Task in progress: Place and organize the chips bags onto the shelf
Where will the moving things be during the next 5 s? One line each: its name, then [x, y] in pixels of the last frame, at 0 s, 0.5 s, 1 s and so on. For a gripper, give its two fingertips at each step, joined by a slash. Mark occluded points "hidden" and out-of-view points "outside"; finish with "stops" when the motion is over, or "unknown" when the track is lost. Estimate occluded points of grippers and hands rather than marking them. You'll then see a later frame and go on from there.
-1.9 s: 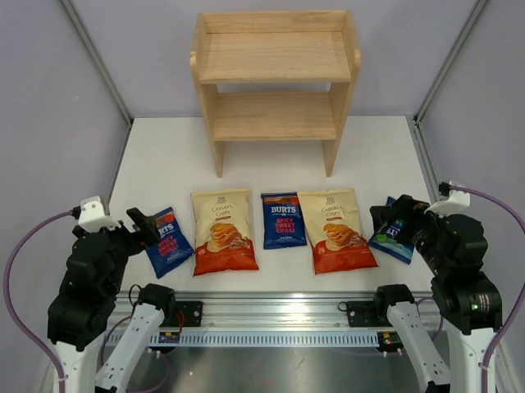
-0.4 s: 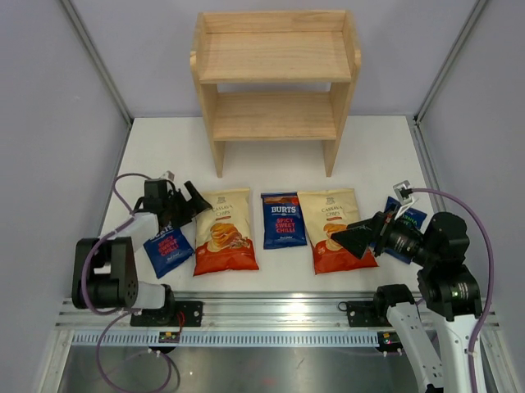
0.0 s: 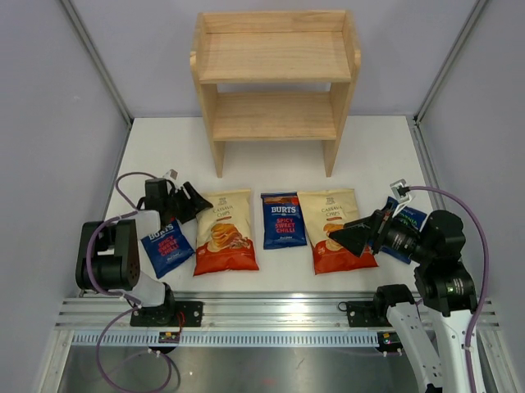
cream and red cassava chips bag: [224, 232] [226, 237] [220, 224] [234, 215] [247, 212] [249, 212] [249, 214] [239, 196] [232, 172] [229, 158] [234, 159]
robot's left gripper: [201, 212]/[211, 205] [207, 213]/[207, 213] [203, 197]/[203, 197] [218, 188]/[218, 188] [229, 185]/[229, 185] [211, 178]/[225, 187] [234, 213]/[241, 238] [234, 214]/[235, 220] [227, 181]/[226, 182] [224, 169]/[222, 169] [228, 173]/[227, 172]
robot's right gripper: [331, 233]/[344, 225] [325, 226]/[334, 224] [292, 227]/[298, 229] [261, 231]/[269, 224] [253, 233]/[256, 220] [258, 230]/[259, 227] [265, 234]/[265, 230] [268, 234]/[275, 214] [288, 230]/[295, 216] [260, 213]/[261, 202] [253, 195]/[254, 186]

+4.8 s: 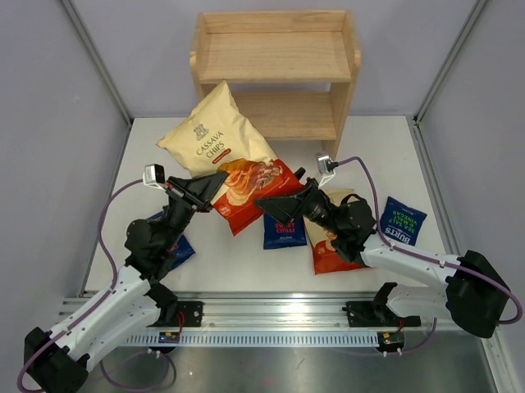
cream and red cassava chips bag: [229, 160] [243, 158] [259, 152] [272, 139] [252, 103] [248, 102] [247, 102] [249, 105] [243, 100] stops
robot's left gripper: [227, 172]/[226, 171] [228, 175]/[227, 170] [163, 189]/[182, 179] [140, 216]/[170, 211] [136, 221]/[166, 217] [135, 221]/[165, 218] [134, 222]/[164, 218] [134, 222]/[164, 218] [134, 222]/[164, 218] [134, 221]/[163, 217] [163, 214]/[191, 213]
robot's right gripper: [255, 199]/[255, 186] [257, 192]/[259, 189] [275, 179]/[278, 181] [276, 156]/[279, 162] [251, 121]/[255, 129] [239, 116]/[245, 126] [241, 117]/[255, 135] [250, 127]/[257, 136] [241, 119]/[248, 129] [246, 124]/[264, 143] [267, 140]/[290, 155]

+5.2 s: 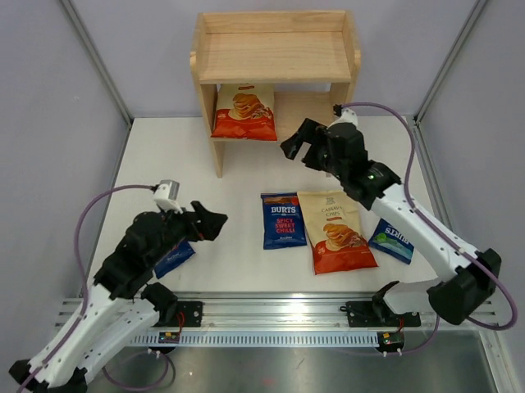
cream and red cassava chips bag: [336, 231] [336, 231] [336, 231] [336, 231] [336, 231] [336, 231] [338, 232] [314, 196] [290, 163] [285, 154] [284, 157]
robot's left gripper: [202, 214]/[226, 215] [265, 231]/[286, 229] [308, 218]/[325, 214] [306, 223]/[324, 219] [303, 220]/[321, 215] [306, 222]/[322, 217] [322, 219]/[322, 219] [303, 196]/[303, 196] [265, 169]/[265, 169] [261, 166]/[261, 166] [253, 172]/[253, 172]
robot's right gripper: [284, 145]/[309, 154] [332, 203]/[359, 209] [344, 215]/[369, 219] [348, 216]/[373, 220] [345, 216]/[369, 219] [345, 216]/[369, 219] [340, 217]/[364, 220] [337, 223]/[355, 224] [302, 228]/[310, 223] [295, 216]/[293, 204] [305, 199]/[302, 188]

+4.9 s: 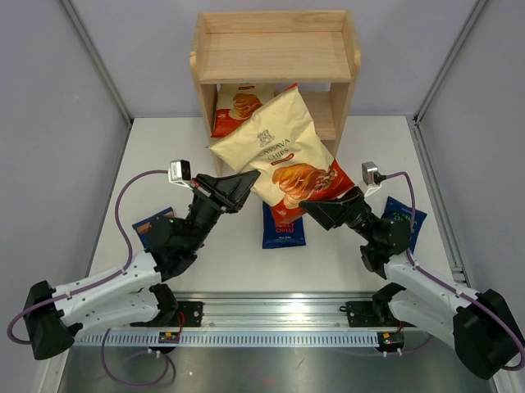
cream and red cassava chips bag: [284, 156] [284, 161] [293, 166] [304, 166] [307, 129] [306, 107] [304, 94] [304, 99] stops
robot's left gripper: [257, 170]/[257, 170] [254, 174]/[254, 174] [224, 189]/[229, 179] [174, 209]/[199, 200] [172, 215]/[202, 214] [171, 219]/[201, 222] [173, 219]/[202, 223] [173, 219]/[201, 224] [172, 219]/[201, 224] [173, 219]/[202, 224] [216, 222]/[244, 226]
robot's right gripper: [302, 201]/[299, 190] [314, 191]/[312, 184] [321, 193]/[320, 192] [320, 184]/[320, 188] [325, 144]/[323, 150] [318, 118]/[317, 125] [313, 108]/[313, 116] [313, 108]/[318, 131] [320, 125]/[324, 140] [320, 123]/[322, 134] [320, 122]/[332, 141]

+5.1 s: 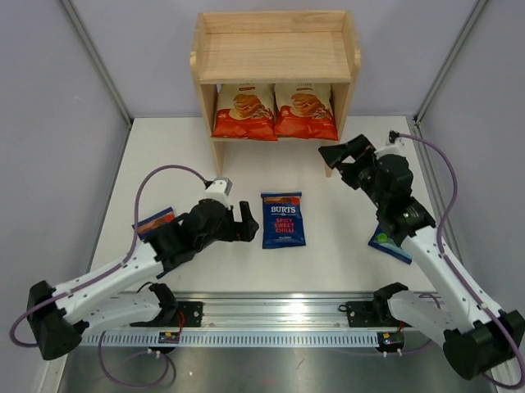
blue Burts spicy sweet chilli bag: [283, 220] [283, 220] [284, 219] [278, 225] [273, 205] [276, 204] [280, 204] [288, 161] [296, 116] [305, 70] [310, 57]
robot's left gripper: [230, 222]/[257, 224] [253, 220]/[273, 217] [269, 217]/[274, 216] [264, 220]/[264, 220] [262, 201]/[262, 201] [269, 193]/[269, 193] [273, 202]/[273, 202] [257, 205]/[260, 207] [208, 209]/[223, 207] [179, 220]/[199, 222] [172, 225]/[191, 228]
robot's right gripper: [322, 147]/[338, 162] [326, 209]/[342, 205] [324, 224]/[337, 218] [313, 231]/[326, 232] [304, 225]/[310, 233] [292, 216]/[293, 224] [291, 203]/[290, 210] [294, 197]/[294, 198] [301, 145]/[302, 147] [314, 71]/[315, 75] [318, 52]/[320, 60]

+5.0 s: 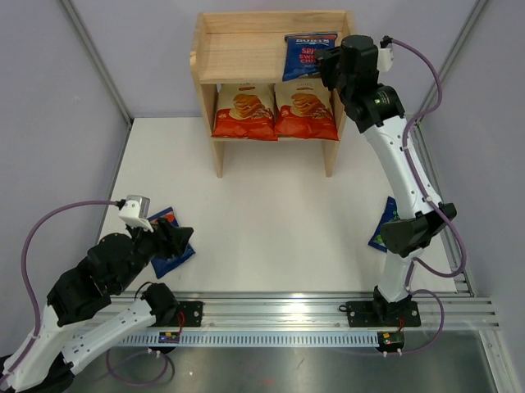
blue Burts spicy sweet chilli bag: [310, 56] [311, 56] [312, 58] [318, 50] [319, 47] stops
blue and green Burts salt and vinegar bag: [398, 229] [398, 229] [398, 229] [398, 229] [398, 229] [398, 229] [398, 229] [398, 229] [397, 228] [393, 223] [390, 219]
robot's left gripper: [173, 225]/[191, 228] [173, 226]/[189, 228] [174, 226]/[188, 228] [171, 227]/[184, 229] [171, 227]/[184, 229] [166, 226]/[194, 228] [178, 223]/[208, 228] [189, 223]/[217, 231] [193, 224]/[220, 234] [191, 224]/[218, 233] [195, 224]/[222, 229]
robot's right gripper: [318, 52]/[321, 61] [322, 53]/[327, 72] [327, 72]/[328, 76] [335, 57]/[335, 60] [336, 49]/[338, 70] [339, 64]/[353, 95] [365, 175]/[391, 190] [414, 217]/[424, 244] [410, 221]/[417, 243] [407, 229]/[407, 229] [402, 214]/[402, 214]

